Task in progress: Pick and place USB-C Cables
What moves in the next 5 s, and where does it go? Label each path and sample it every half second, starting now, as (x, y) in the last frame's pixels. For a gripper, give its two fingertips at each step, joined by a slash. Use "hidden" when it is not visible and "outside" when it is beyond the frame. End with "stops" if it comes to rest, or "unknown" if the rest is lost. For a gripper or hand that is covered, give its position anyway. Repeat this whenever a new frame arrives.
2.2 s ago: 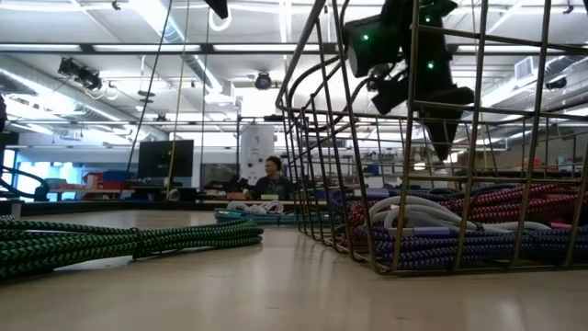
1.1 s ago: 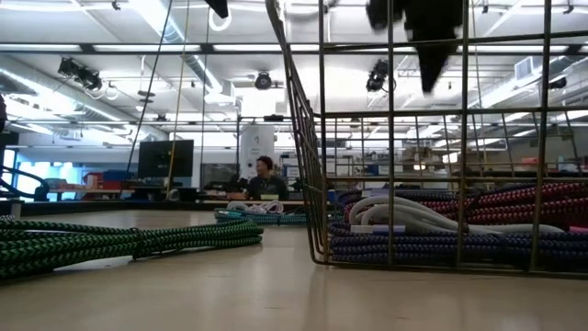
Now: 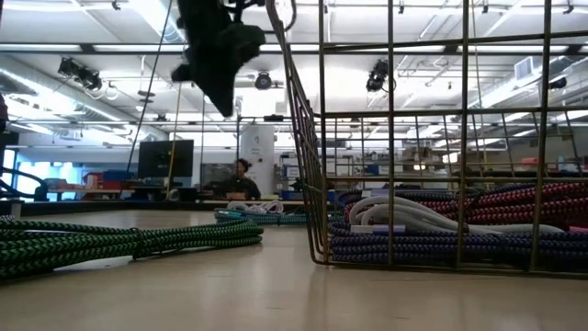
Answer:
teal braided cable: (268, 217) (268, 217) (268, 217) (268, 217) (268, 217) (268, 217) (276, 206) (314, 116) (342, 23) (404, 64) (458, 97)
robot's left gripper: (230, 117)/(230, 116) (227, 142)/(226, 142) (246, 150)/(241, 147) (250, 192)/(247, 193) (252, 193)/(245, 193) (241, 227)/(233, 230) (248, 219)/(248, 219) (271, 134)/(270, 133) (332, 19)/(332, 17) (374, 61)/(374, 59) (382, 127)/(382, 124)

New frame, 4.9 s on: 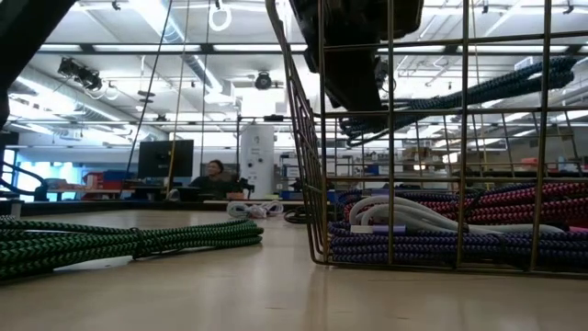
teal braided cable: (456, 98) (465, 94) (478, 86) (484, 87) (487, 125) (491, 170) (477, 182) stops
robot's left gripper: (378, 128)/(378, 125) (387, 124)/(387, 121) (405, 116)/(406, 113) (405, 117)/(406, 114) (411, 154)/(411, 151) (408, 160)/(412, 149) (436, 50)/(442, 31) (294, 101)/(301, 100) (243, 156)/(248, 159) (227, 193)/(232, 198) (229, 192)/(235, 196)

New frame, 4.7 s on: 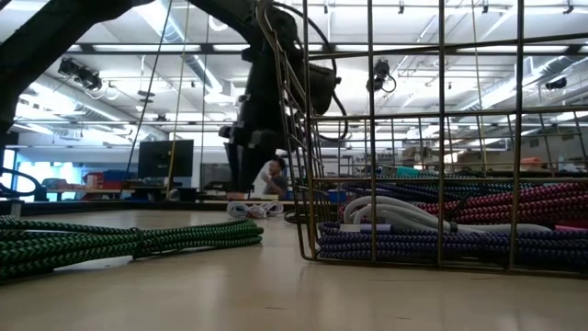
pale blue-grey cable: (250, 211) (250, 211) (250, 211) (250, 211) (250, 211) (249, 211) (247, 210) (255, 209) (263, 209) (283, 138) (305, 50)
pale lavender cable: (265, 210) (265, 210) (265, 210) (265, 210) (265, 210) (265, 210) (265, 210) (266, 210) (273, 210) (276, 211) (278, 211)
robot's left gripper: (236, 189)/(242, 193) (230, 193)/(237, 197) (234, 195)/(241, 198) (234, 195)/(241, 198) (235, 195)/(242, 198) (238, 196)/(243, 198) (198, 220)/(202, 225) (237, 212)/(243, 215) (242, 214)/(243, 214) (242, 159)/(243, 159) (284, 61)/(284, 59)

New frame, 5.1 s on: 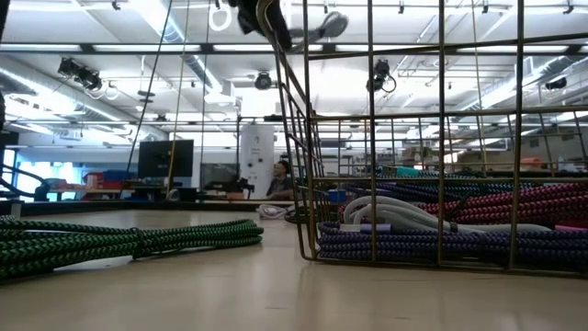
pale blue-grey cable: (310, 32) hidden (401, 5) (448, 22) (451, 29) (453, 36) (454, 108) (455, 195) stops
robot's left gripper: (290, 50)/(290, 49) outside (393, 11)/(394, 7) (398, 59)/(397, 56) (394, 63)/(393, 60) (391, 84)/(389, 82) (392, 87)/(390, 85) (394, 92)/(388, 86) (359, 49)/(359, 48) (237, 15)/(237, 15) (201, 26)/(201, 26)
robot's right gripper: outside outside outside outside outside outside outside outside outside outside (410, 18)/(410, 18)

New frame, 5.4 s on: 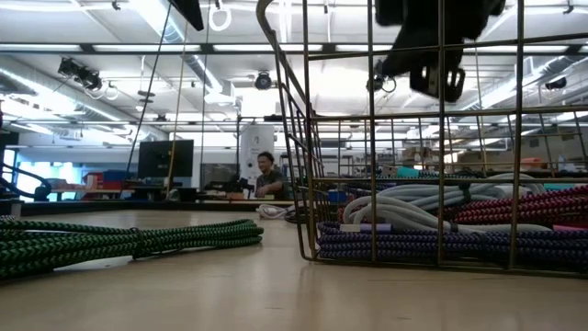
brass wire basket: (431, 134) (435, 134) (390, 137) (386, 138) stops
teal braided cable: (473, 183) (473, 183) (423, 189) stops
pale blue-grey cable: (455, 195) (453, 195) (362, 196) stops
purple braided cable: (456, 246) (456, 246) (375, 236) (369, 236) stops
green braided cable: (124, 245) (124, 245) (109, 244) stops
robot's left gripper: (202, 30)/(202, 30) (202, 30)/(202, 30) (202, 31)/(202, 31) (202, 37)/(202, 37) (218, 51)/(219, 51) (235, 99)/(240, 100) (256, 151)/(263, 150) (270, 179)/(280, 179) (272, 193)/(285, 193) (270, 217)/(282, 219) (273, 221)/(278, 222)
robot's right gripper: (388, 71)/(388, 71) (302, 102)/(302, 102) (248, 99)/(248, 99) outside outside outside outside outside outside outside outside

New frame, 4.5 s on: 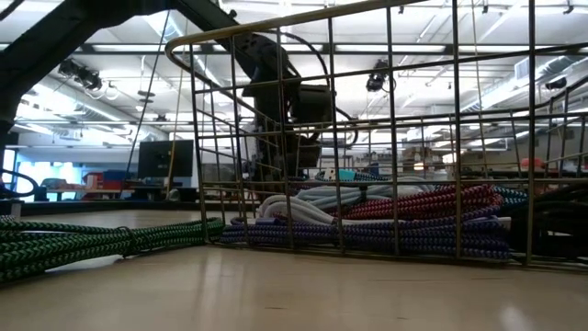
pale lavender cable: hidden hidden hidden (295, 102) (318, 37) (312, 29) (321, 54) (331, 80) (339, 107) (341, 144) (343, 180)
robot's left gripper: (270, 217)/(282, 219) (273, 221)/(278, 222) (262, 189)/(264, 189) (283, 114)/(285, 113) (309, 55)/(307, 53) (328, 33)/(323, 30) (336, 100)/(332, 96) (326, 128)/(322, 125) (324, 129)/(320, 125) (346, 125)/(337, 117) (319, 78)/(319, 74)

